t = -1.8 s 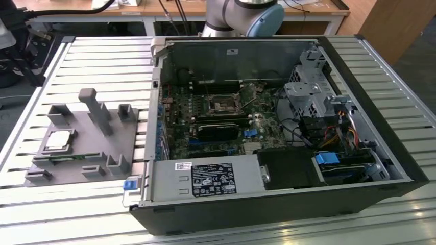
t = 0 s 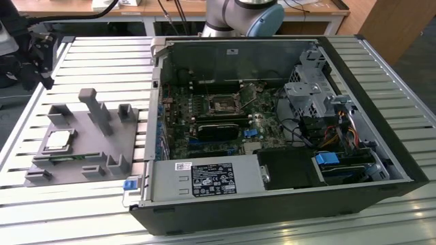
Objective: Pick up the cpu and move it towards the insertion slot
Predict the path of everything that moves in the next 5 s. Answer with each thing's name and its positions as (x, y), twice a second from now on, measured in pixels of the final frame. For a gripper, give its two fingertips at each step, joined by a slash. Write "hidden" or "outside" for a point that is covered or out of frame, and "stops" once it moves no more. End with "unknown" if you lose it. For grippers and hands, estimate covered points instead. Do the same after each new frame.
gripper: (47, 86)/(32, 86) (51, 87)/(22, 88) (50, 88)/(17, 90) (49, 92)/(17, 93) (50, 94)/(18, 96) (54, 96)/(15, 98) (55, 98)/(17, 100) (56, 100)/(18, 102) stops

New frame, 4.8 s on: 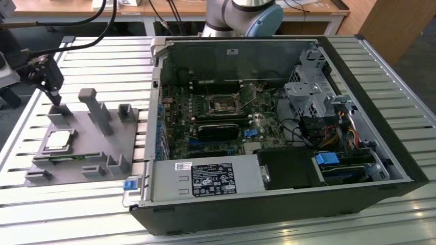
gripper: (56, 102)/(18, 104) (56, 103)/(18, 105) (56, 103)/(19, 106) (56, 104)/(19, 106) (56, 104)/(19, 107) (57, 105)/(20, 107) (57, 105)/(20, 107) (58, 106)/(21, 108) (59, 108)/(22, 110) (58, 111)/(22, 113) (59, 114)/(24, 116)

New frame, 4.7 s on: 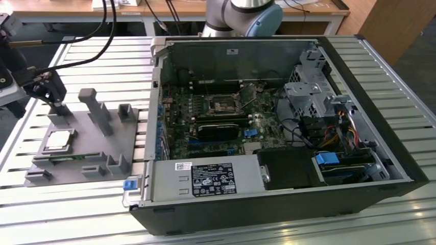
gripper: (59, 112)/(23, 114) (60, 114)/(25, 117) (61, 117)/(26, 119) (62, 120)/(28, 122) (63, 122)/(29, 124) (64, 123)/(31, 125) (65, 124)/(32, 126) (65, 125)/(33, 127) (67, 127)/(34, 129) (68, 129)/(36, 131) (70, 131)/(38, 133)

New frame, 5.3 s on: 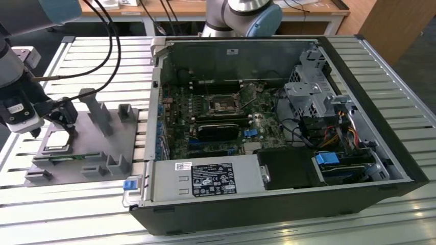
gripper: (70, 132)/(39, 134) (70, 133)/(39, 135) (71, 135)/(40, 136) (71, 136)/(41, 138) (72, 137)/(42, 139) (71, 138)/(44, 140) (72, 138)/(45, 140) (71, 139)/(45, 141) (70, 139)/(47, 141) stops

